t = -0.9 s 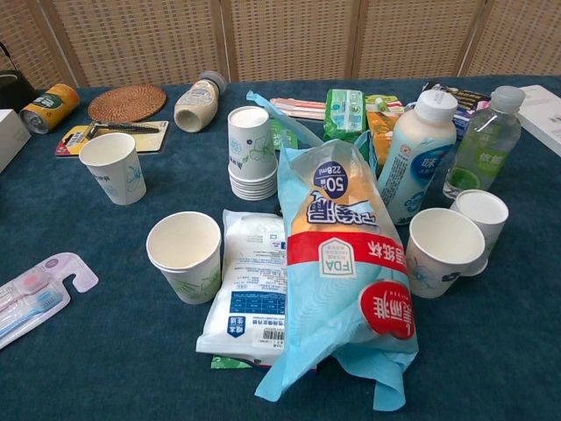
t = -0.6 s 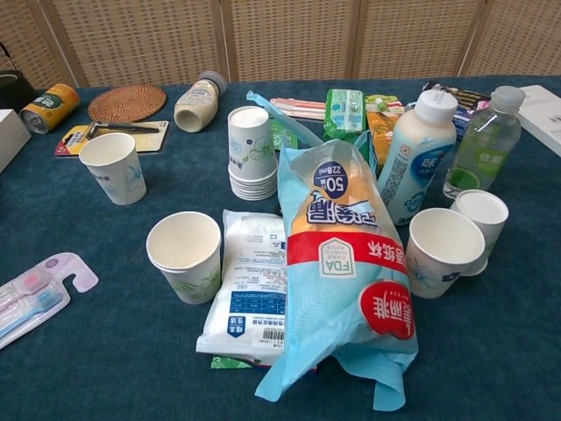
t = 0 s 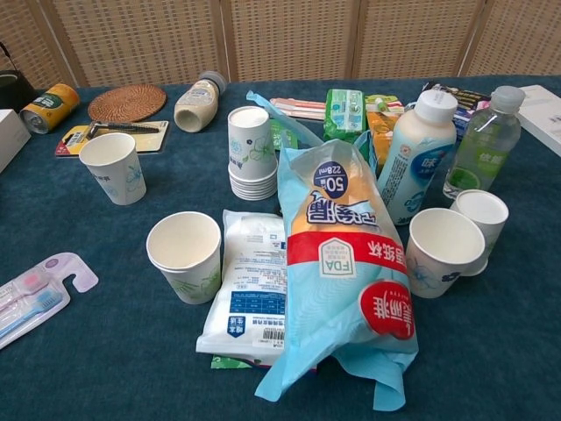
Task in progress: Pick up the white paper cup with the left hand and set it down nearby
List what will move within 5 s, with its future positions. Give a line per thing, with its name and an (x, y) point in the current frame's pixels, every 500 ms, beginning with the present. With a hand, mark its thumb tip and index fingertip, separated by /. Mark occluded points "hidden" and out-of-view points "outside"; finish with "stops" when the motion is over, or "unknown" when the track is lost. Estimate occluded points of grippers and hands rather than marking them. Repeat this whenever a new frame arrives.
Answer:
white paper cup with floral print: (114, 168) (114, 168) (114, 168) (117, 170) (116, 172) (109, 164) (114, 162) (137, 173) (160, 176) stops
left robot hand: outside (24, 177)/(71, 104) (85, 184)/(126, 121) (121, 182)/(152, 124) (118, 177)/(150, 130) (114, 165)/(147, 132) (118, 167)/(157, 144) (141, 184)/(191, 159) (155, 182)/(212, 146) (120, 177)/(165, 127) (109, 194)/(148, 145)

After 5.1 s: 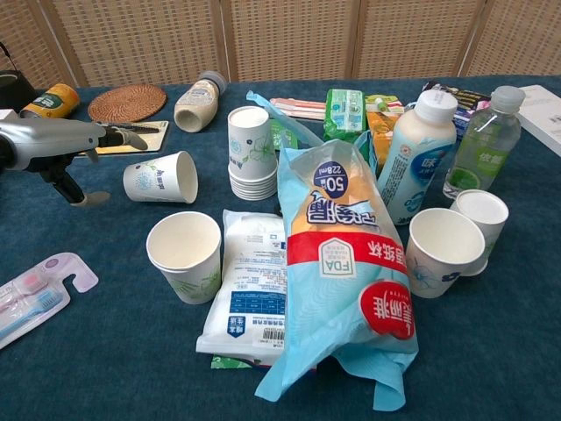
white paper cup with floral print: (162, 178) (162, 179) (161, 181) (160, 183) (157, 168) (140, 152) (120, 155) (131, 177) (147, 191) stops
left robot hand: (108, 196)/(146, 147) (126, 200)/(161, 153) (133, 203)/(164, 158) (132, 199)/(156, 161) (129, 181)/(153, 146) (106, 152)/(144, 129) (85, 147)/(131, 132) (101, 167)/(146, 156) (109, 168)/(178, 146) (84, 153)/(151, 103) outside

